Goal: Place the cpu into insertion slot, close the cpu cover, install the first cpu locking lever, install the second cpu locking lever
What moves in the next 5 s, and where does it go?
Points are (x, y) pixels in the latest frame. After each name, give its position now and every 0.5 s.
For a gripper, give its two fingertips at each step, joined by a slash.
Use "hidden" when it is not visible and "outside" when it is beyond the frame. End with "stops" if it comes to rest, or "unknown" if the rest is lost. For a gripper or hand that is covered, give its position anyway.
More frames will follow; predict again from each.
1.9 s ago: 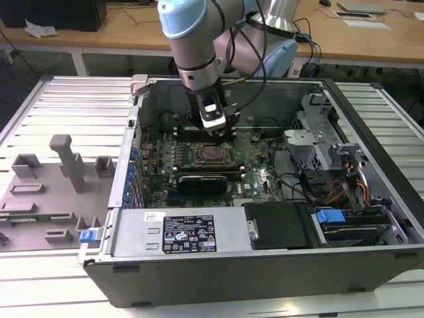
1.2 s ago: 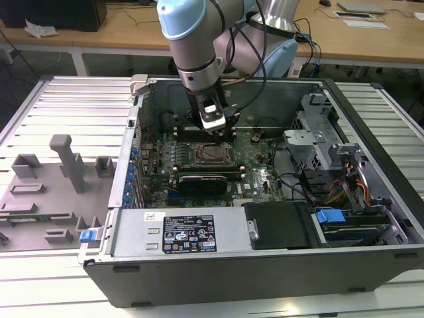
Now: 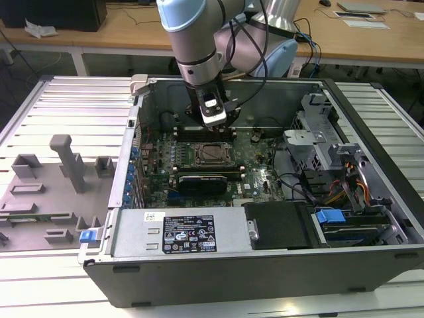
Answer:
gripper: (220, 137)/(220, 137) (220, 137)/(220, 137) (218, 137)/(218, 137) (215, 138)/(215, 138) (215, 141)/(214, 141) (214, 143)/(214, 143) (214, 150)/(214, 150) (214, 153)/(214, 153) (214, 152)/(214, 152) (214, 152)/(214, 152) (211, 151)/(211, 151)

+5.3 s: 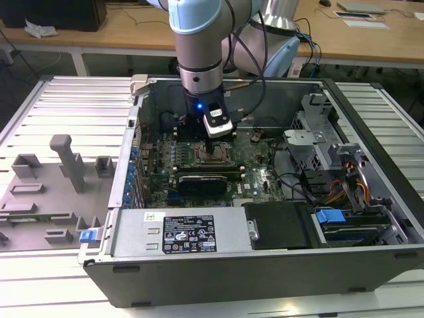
gripper: (211, 151)/(211, 151) (213, 150)/(213, 150) (213, 151)/(213, 151) (214, 148)/(214, 148) (215, 142)/(214, 142) (215, 141)/(214, 141) (215, 141)/(214, 141) (215, 141)/(214, 141) (215, 142)/(214, 142) (214, 145)/(214, 145) (214, 150)/(214, 150)

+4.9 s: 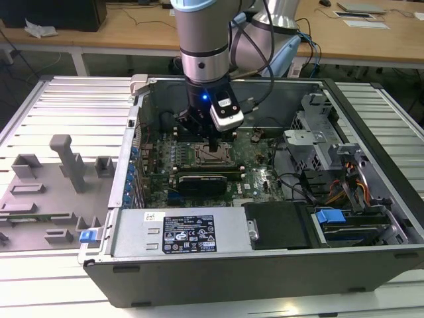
gripper: (214, 149)/(214, 149) (214, 153)/(214, 153) (212, 155)/(212, 155) (210, 157)/(210, 157) (208, 159)/(207, 159) (205, 160)/(205, 160) (204, 161)/(204, 161) (203, 162)/(203, 162) (201, 162)/(201, 162) stops

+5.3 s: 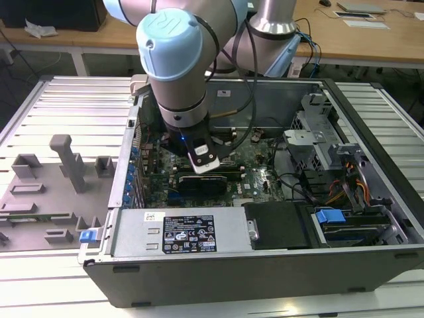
gripper: (198, 163)/(198, 163) (197, 163)/(197, 163) (197, 162)/(196, 162) (195, 160)/(195, 160) (195, 158)/(195, 158) (196, 152)/(195, 152) (196, 148)/(196, 148) (201, 150)/(200, 150) (205, 151)/(205, 151) (206, 154)/(206, 154) (205, 157)/(205, 157)

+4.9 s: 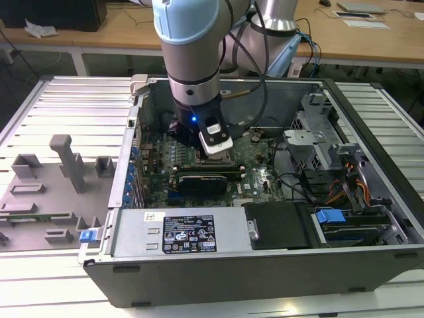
gripper: (206, 156)/(205, 156) (204, 158)/(204, 158) (200, 160)/(200, 160) (199, 161)/(199, 161) (198, 162)/(197, 162) (197, 163)/(196, 163) (196, 163)/(196, 163) (195, 162)/(195, 162) (195, 163)/(194, 163) (195, 158)/(194, 158) (196, 158)/(195, 158)

